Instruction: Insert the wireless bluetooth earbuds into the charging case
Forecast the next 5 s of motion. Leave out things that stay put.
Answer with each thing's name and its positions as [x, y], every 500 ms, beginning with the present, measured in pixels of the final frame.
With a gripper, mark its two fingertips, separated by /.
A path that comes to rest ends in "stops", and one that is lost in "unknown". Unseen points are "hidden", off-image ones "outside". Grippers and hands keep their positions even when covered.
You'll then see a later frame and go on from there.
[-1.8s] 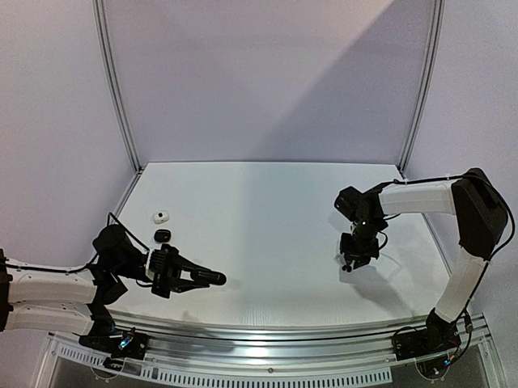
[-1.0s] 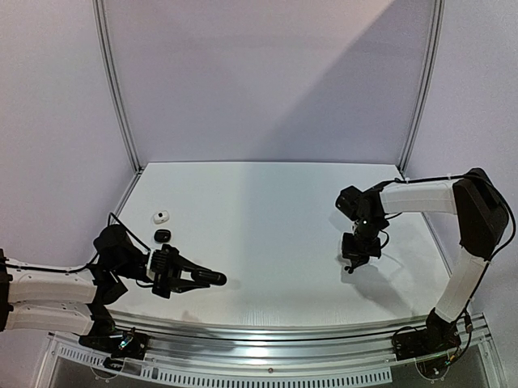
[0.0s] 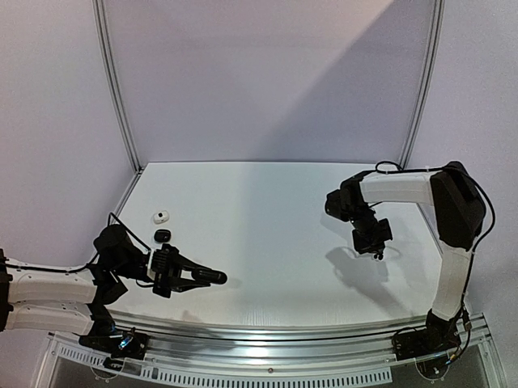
black charging case: [209, 276] [209, 276] [209, 276] [210, 273] [214, 264] [217, 249] [217, 248] [217, 250] [216, 253] [216, 255] [216, 258]
black earbud: [378, 256] [347, 257] [338, 259] stops
robot's left gripper: [211, 272]/[209, 283] [211, 272]/[209, 283] [211, 272]/[209, 283] [211, 272]/[209, 283] [214, 265]/[213, 275] [218, 246]/[216, 257] [218, 247]/[216, 257] [218, 250]/[216, 261] [218, 252]/[217, 263] [218, 253]/[216, 265] [218, 261]/[216, 272]
robot's right gripper: [381, 252]/[381, 252] [346, 252]/[346, 252] [325, 257]/[326, 256] [328, 257]/[333, 255] [291, 226]/[311, 222] [223, 235]/[237, 202] [218, 260]/[226, 223] [221, 259]/[232, 223] [222, 260]/[232, 224] [222, 261]/[233, 226] [222, 255]/[234, 221]

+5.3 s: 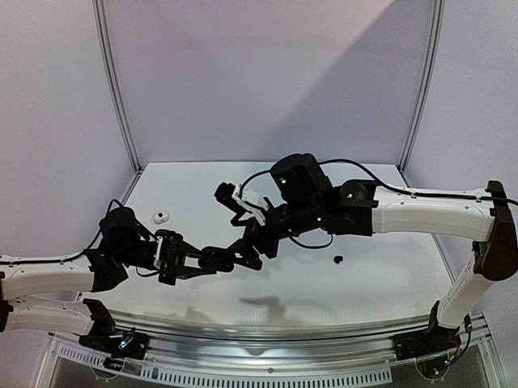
black charging case: [217, 259] [216, 268] [216, 266] [217, 256] [216, 253] [215, 250] [214, 243] [215, 236] stops
robot's left gripper: [217, 261]/[215, 272] [217, 266]/[214, 277] [218, 264]/[216, 274] [217, 255]/[215, 265] [217, 253]/[215, 262] [216, 251]/[214, 261] [217, 241]/[211, 271] [217, 239]/[213, 260] [213, 227]/[210, 246] stops
robot's right gripper: [222, 255]/[234, 221] [218, 243]/[229, 212] [213, 244]/[225, 211] [219, 253]/[226, 232] [220, 262]/[224, 247] [220, 260]/[222, 252] [219, 253]/[221, 244] [222, 244]/[223, 235] stops

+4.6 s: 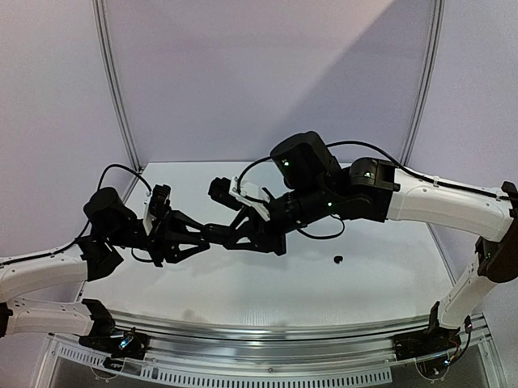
black charging case: [219, 234] [216, 234] [215, 232] [216, 235] [217, 237] [218, 239] stops
robot's left gripper: [212, 232]/[208, 244] [213, 231]/[209, 244] [213, 232]/[210, 242] [213, 233]/[210, 244] [214, 236]/[212, 249] [215, 241]/[213, 254] [214, 243]/[211, 254] stops
robot's right gripper: [226, 245]/[227, 235] [224, 244]/[225, 235] [222, 243]/[224, 234] [221, 246]/[227, 223] [222, 244]/[228, 222] [220, 238]/[227, 216] [220, 241]/[226, 220] [217, 237]/[224, 215] [321, 184]/[333, 184] [342, 239]/[349, 238] [341, 252]/[347, 251]

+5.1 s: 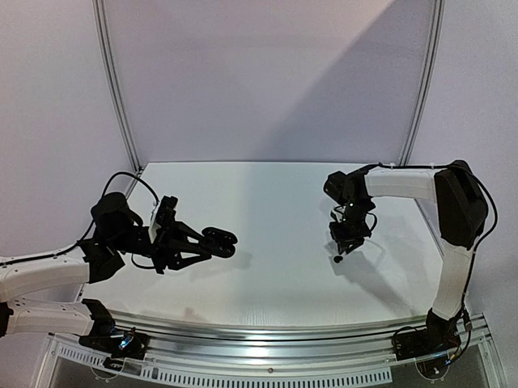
black charging case: [219, 242] [219, 242] [219, 241] [219, 241] [219, 241] [219, 241] [219, 241] [219, 239] [219, 235] [221, 227] [221, 221]
black earbud: [338, 259] [338, 259] [338, 259] [338, 261] [337, 265] [335, 271] [334, 276] [331, 274] [326, 266] [312, 245] [307, 234]
robot's left gripper: [213, 245]/[210, 254] [213, 244]/[210, 254] [213, 244]/[210, 253] [213, 244]/[210, 253] [213, 243]/[210, 253] [213, 243]/[210, 253] [213, 243]/[210, 253] [213, 241]/[211, 251] [213, 240]/[211, 249] [216, 233]/[218, 240] [216, 225]/[219, 232]
robot's right gripper: [340, 252]/[346, 252] [339, 256]/[344, 255] [338, 257]/[344, 257] [338, 258]/[342, 258] [338, 263]/[343, 262] [336, 273]/[340, 272] [335, 273]/[337, 273] [332, 268]/[333, 268] [332, 266]/[332, 266] [315, 235]/[315, 235] [314, 232]/[314, 232]

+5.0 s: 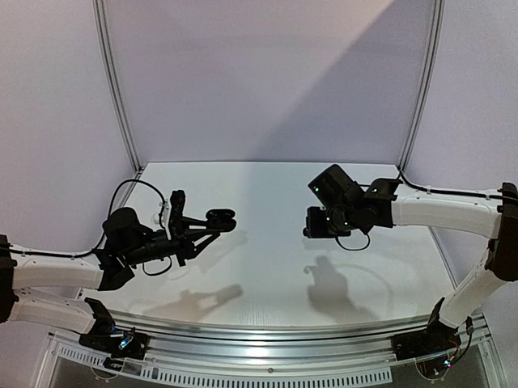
black earbud: [306, 232] [317, 262] [326, 284] [326, 285] [326, 285] [326, 286] [324, 287] stops
robot's right gripper: [312, 228]/[312, 228] [333, 275]/[333, 275] [324, 279]/[330, 280] [311, 262]/[324, 259] [325, 276]/[333, 271] [327, 285]/[335, 278] [322, 291]/[326, 287] [321, 290]/[327, 286] [323, 287]/[328, 284] [321, 286]/[325, 283] [323, 287]/[324, 287]

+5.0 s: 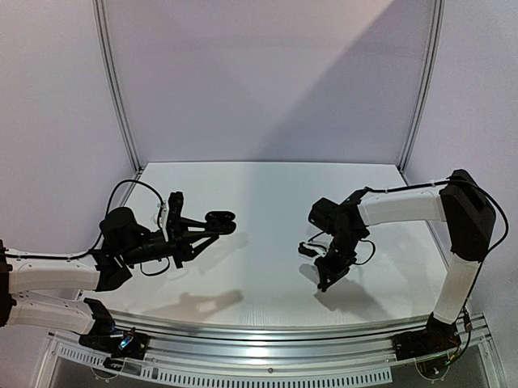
black charging case: [220, 222] [222, 233] [223, 243] [223, 251] [224, 253] [225, 252] [226, 250] [222, 242] [214, 229] [205, 216] [200, 212]
black earbud: [322, 287] [284, 245] [255, 227] [240, 246] [236, 252] hidden hidden hidden hidden hidden hidden
robot's left gripper: [215, 228]/[218, 235] [218, 235]/[219, 243] [219, 248]/[218, 259] [220, 254]/[217, 265] [220, 255]/[217, 266] [221, 253]/[219, 264] [222, 251]/[220, 262] [222, 249]/[220, 259] [222, 252]/[220, 262] [215, 227]/[216, 232] [193, 206]/[196, 202]
robot's right gripper: [323, 287]/[324, 287] [297, 250]/[298, 250] [246, 228]/[246, 227] [235, 250]/[235, 249] [237, 258]/[237, 257] [237, 259]/[237, 258] [237, 261]/[237, 251] [235, 258]/[236, 243] [230, 238]/[234, 219] [246, 200]/[261, 186] [313, 213]/[342, 208]

